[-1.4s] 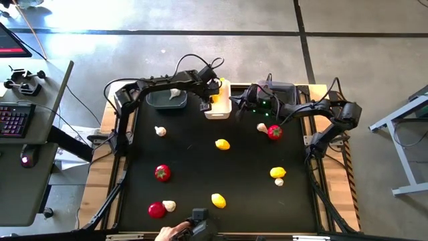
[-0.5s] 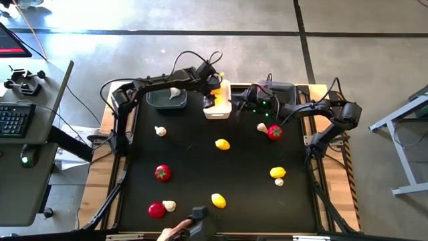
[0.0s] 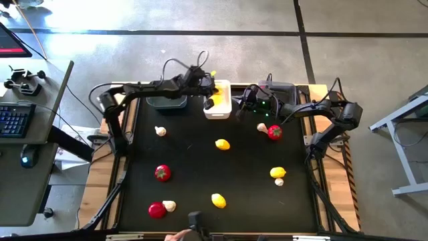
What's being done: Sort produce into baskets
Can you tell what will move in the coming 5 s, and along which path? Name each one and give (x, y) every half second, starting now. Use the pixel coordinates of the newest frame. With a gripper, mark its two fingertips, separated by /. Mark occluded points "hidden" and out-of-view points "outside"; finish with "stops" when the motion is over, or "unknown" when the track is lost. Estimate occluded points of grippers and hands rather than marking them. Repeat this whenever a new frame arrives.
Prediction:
red tomato: (156, 210) (156, 210) (156, 210) (156, 210) hidden hidden hidden hidden hidden (175, 178) (196, 153)
robot's left gripper: (217, 90)/(217, 90) (204, 103)/(204, 103) (199, 131)/(199, 131) (184, 165)/(184, 165) (164, 204)/(164, 206) (160, 208)/(161, 221) (155, 200)/(157, 215) (155, 199)/(158, 213) (154, 195)/(155, 204) (166, 178)/(168, 187) (196, 150)/(196, 156)
robot's right gripper: (231, 97)/(231, 97) (227, 109)/(227, 109) (222, 124)/(222, 124) (222, 128)/(222, 128) (222, 128)/(222, 128) (222, 134)/(222, 134) (222, 135)/(222, 135) (222, 135)/(222, 135) (222, 135)/(222, 135) (222, 132)/(222, 132) (223, 122)/(223, 122)

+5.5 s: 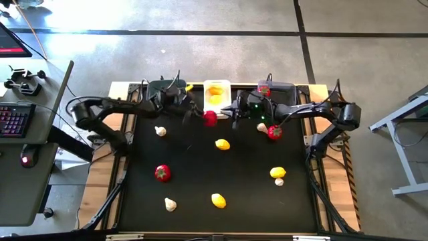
red tomato: (209, 118) (210, 109) (211, 102) (212, 101) (217, 94) (244, 88) (272, 91) (277, 91) stops
robot's left gripper: (208, 116)/(208, 119) (208, 104)/(207, 105) (211, 100)/(208, 102) (213, 103)/(210, 105) (208, 87)/(206, 92) (204, 82)/(202, 89) (203, 82)/(201, 89) (203, 82)/(202, 89) (204, 85)/(203, 92) stops
robot's right gripper: (221, 111)/(221, 109) (215, 110)/(217, 97) (210, 108)/(213, 92) (210, 110)/(212, 97) (214, 98)/(217, 86) (243, 90)/(250, 82) (273, 90)/(282, 87) (274, 92)/(283, 88) (273, 93)/(283, 89) (270, 90)/(281, 84) (251, 84)/(252, 84)

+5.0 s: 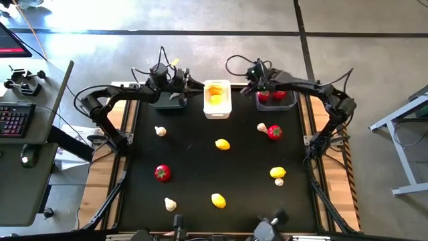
small white garlic bulb: (279, 181) (279, 181) (279, 181) (279, 181) hidden hidden hidden hidden (229, 134) (220, 115) (214, 101)
robot's left gripper: (204, 85)/(204, 90) (205, 89)/(205, 89) (205, 91)/(205, 91) (206, 91)/(206, 91) (208, 95)/(208, 95) (210, 97)/(210, 97) (210, 97)/(210, 97) (207, 98)/(207, 98) (203, 95)/(203, 95) (211, 102)/(210, 106) (212, 98)/(212, 108)
robot's right gripper: (251, 84)/(252, 84) (236, 100)/(237, 100) (248, 139)/(248, 139) (270, 174)/(270, 174) (275, 181)/(282, 178) (279, 184)/(285, 181) (280, 183)/(282, 182) (259, 169)/(259, 169) (227, 117)/(227, 117) (221, 107)/(221, 107) (218, 101)/(218, 101)

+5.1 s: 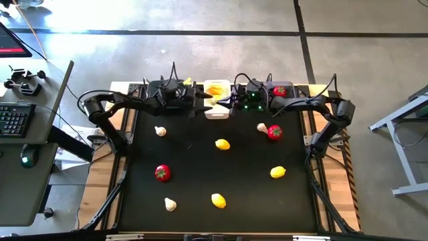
small white garlic bulb: (214, 101) (214, 101) (213, 100) (210, 95) (208, 91) (198, 87) (184, 91) (178, 92) (180, 94) hidden hidden
robot's left gripper: (213, 97)/(213, 107) (216, 95)/(216, 104) (216, 98)/(215, 105) (214, 99)/(214, 105) (211, 94)/(211, 98) (196, 86)/(196, 89) (178, 92)/(180, 95) (177, 93)/(179, 96) (180, 94)/(182, 98) (178, 93)/(183, 98) (182, 91)/(185, 96)
robot's right gripper: (218, 102)/(218, 102) (217, 102)/(217, 102) (217, 100)/(217, 100) (217, 101)/(217, 101) (217, 100)/(219, 96) (220, 95)/(224, 88) (220, 95)/(224, 88) (221, 96)/(225, 89) (221, 96)/(225, 89) stops

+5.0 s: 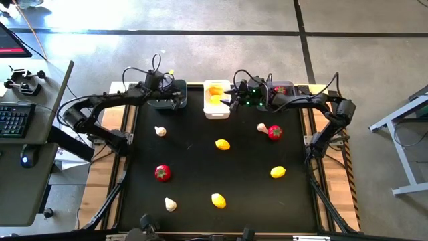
red tomato: (275, 133) (275, 133) (275, 133) (275, 133) (275, 133) (275, 133) (274, 132) (272, 128) (270, 118) (281, 102) (285, 99)
robot's left gripper: (182, 91)/(185, 96) (185, 90)/(188, 95) (194, 103)/(194, 105) (197, 111)/(197, 112) stops
robot's right gripper: (221, 99)/(224, 92) (221, 101)/(225, 93) (223, 116)/(226, 108) (251, 129)/(257, 122) (273, 129)/(274, 127) (274, 136)/(282, 127) (270, 136)/(280, 125) (272, 138)/(280, 128) (268, 123)/(274, 115) (278, 101)/(285, 94) (282, 101)/(289, 95)

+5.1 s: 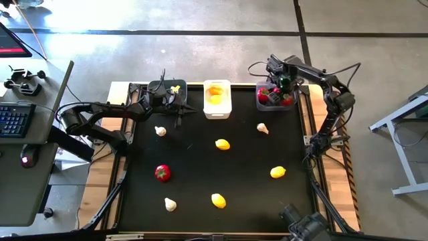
yellow lemon: (223, 144) (223, 144) (223, 144) (223, 144) (223, 144) (223, 144) (222, 139) (222, 126) (221, 112) (220, 106) (220, 105)
robot's right gripper: (282, 101)/(290, 96) (281, 104)/(289, 96) (278, 101)/(288, 92) (280, 99)/(289, 89) (262, 101)/(263, 100) (239, 130)/(239, 129) (220, 141)/(224, 132) (221, 148)/(225, 137) (221, 122)/(222, 119) (222, 102)/(223, 99) (222, 106)/(222, 102)

